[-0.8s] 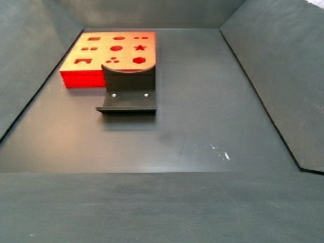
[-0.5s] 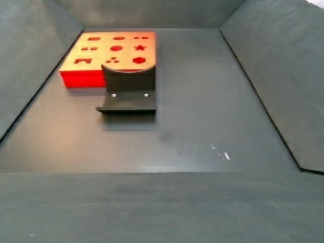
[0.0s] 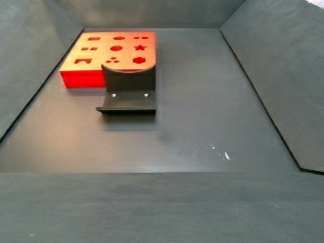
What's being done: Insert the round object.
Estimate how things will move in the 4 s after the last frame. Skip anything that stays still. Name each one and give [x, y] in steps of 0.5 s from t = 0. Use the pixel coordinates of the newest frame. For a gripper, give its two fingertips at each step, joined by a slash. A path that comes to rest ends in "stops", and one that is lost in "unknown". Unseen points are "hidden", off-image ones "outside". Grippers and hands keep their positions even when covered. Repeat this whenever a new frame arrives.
green cylinder peg: hidden hidden hidden hidden hidden [112, 18] [113, 25] [114, 29] [116, 32]
robot gripper: outside outside outside outside outside [103, 14]/[118, 14] [104, 21]/[119, 20] [106, 25]/[121, 24] [107, 28]/[122, 27]

